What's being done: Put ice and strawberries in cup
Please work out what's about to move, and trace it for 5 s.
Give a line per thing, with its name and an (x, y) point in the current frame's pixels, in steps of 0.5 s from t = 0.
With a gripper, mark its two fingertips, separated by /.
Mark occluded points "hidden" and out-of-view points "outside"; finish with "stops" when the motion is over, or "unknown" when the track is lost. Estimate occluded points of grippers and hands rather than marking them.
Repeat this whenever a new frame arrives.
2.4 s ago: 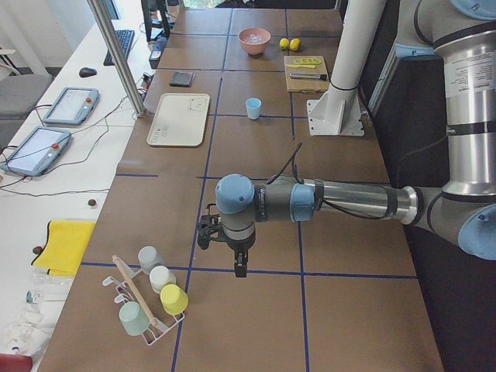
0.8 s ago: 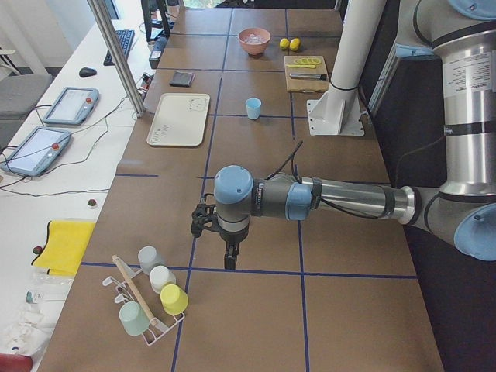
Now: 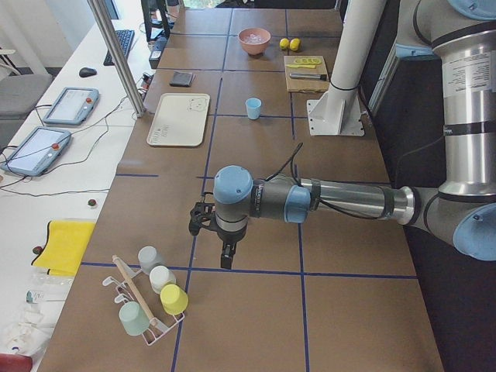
right gripper: outside outside outside (241, 26)/(241, 21) (245, 29)/(244, 23) (247, 32)/(246, 26) (248, 35)/(248, 30) (250, 37)/(249, 32) stops

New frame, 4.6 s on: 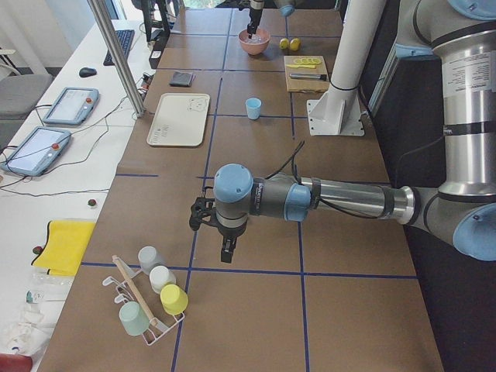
clear ice cube: (250, 38) (249, 37) (249, 35) (249, 32) (249, 30) (249, 41) (248, 52) (248, 64) (250, 76) (252, 88) (253, 98)
right gripper: (250, 39)/(249, 34) (249, 37)/(249, 34) (249, 36)/(249, 33) (249, 33)/(249, 30) (249, 31)/(249, 29) (249, 42)/(248, 40) (248, 53)/(248, 51) (248, 65)/(248, 62) (250, 77)/(250, 74) (252, 89)/(252, 86) (253, 97)/(253, 93)

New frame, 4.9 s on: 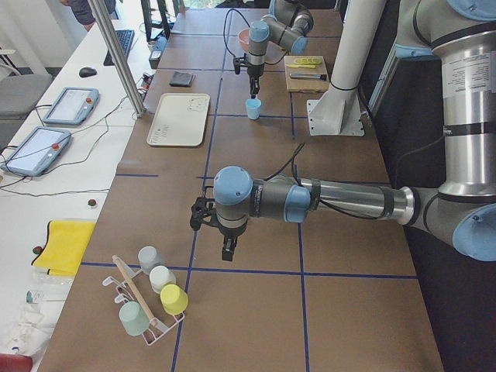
right gripper: (253, 98)/(253, 95) (250, 89)/(249, 84) (247, 80)/(245, 72) (245, 69)/(242, 60) (249, 51)/(243, 43) (254, 34)/(245, 27) (256, 30)/(246, 24) (257, 33)/(247, 28) (258, 38)/(249, 33) stops

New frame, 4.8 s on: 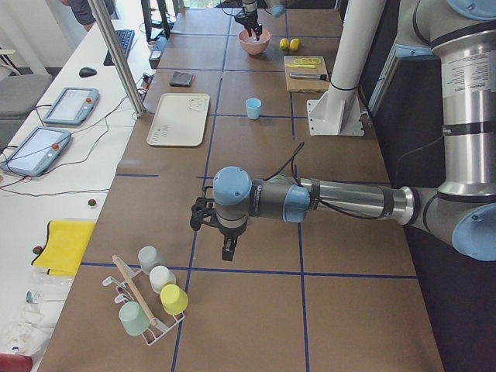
clear ice cube: (254, 40) (250, 36) (246, 33) (242, 30) (237, 39) (242, 62) (246, 74) (250, 86) (252, 93) hidden hidden
right gripper: (257, 41)/(250, 37) (253, 38)/(247, 34) (248, 34)/(244, 32) (243, 31)/(241, 29) (237, 39)/(237, 37) (242, 63)/(242, 61) (246, 75)/(246, 73) (250, 87)/(250, 85) (251, 93)/(252, 89) (250, 91)/(251, 84) (250, 67)/(247, 59)

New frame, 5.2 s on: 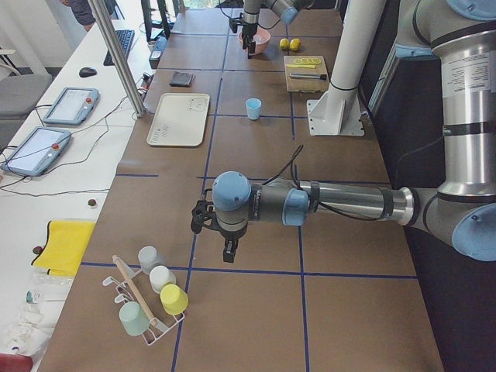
clear ice cube: (259, 38) (259, 38) (259, 38) (259, 38) (259, 38) (259, 38) (259, 38) (258, 38) (258, 37) (257, 37) (246, 41)
right gripper: (250, 58)/(245, 50) (252, 41)/(246, 33) (255, 30)/(247, 24) (256, 34)/(249, 27) (257, 37)/(251, 30) (259, 38)/(253, 32) (262, 39)/(255, 33) (261, 39)/(256, 34) (259, 38)/(256, 34) (258, 37)/(256, 35) (246, 41)/(245, 39)

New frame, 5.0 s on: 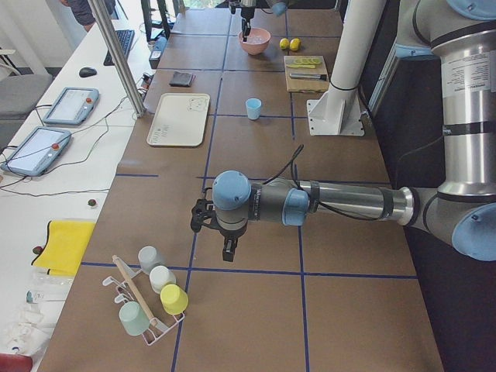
clear ice cube: (245, 41) (246, 63) (248, 85) (249, 98) (250, 100) hidden hidden hidden hidden hidden hidden
right gripper: (245, 42)/(244, 40) (246, 64)/(246, 61) (248, 86)/(248, 83) (249, 99)/(250, 96) (250, 101)/(251, 98) (251, 100)/(252, 94) (245, 89)/(244, 81) outside outside outside outside

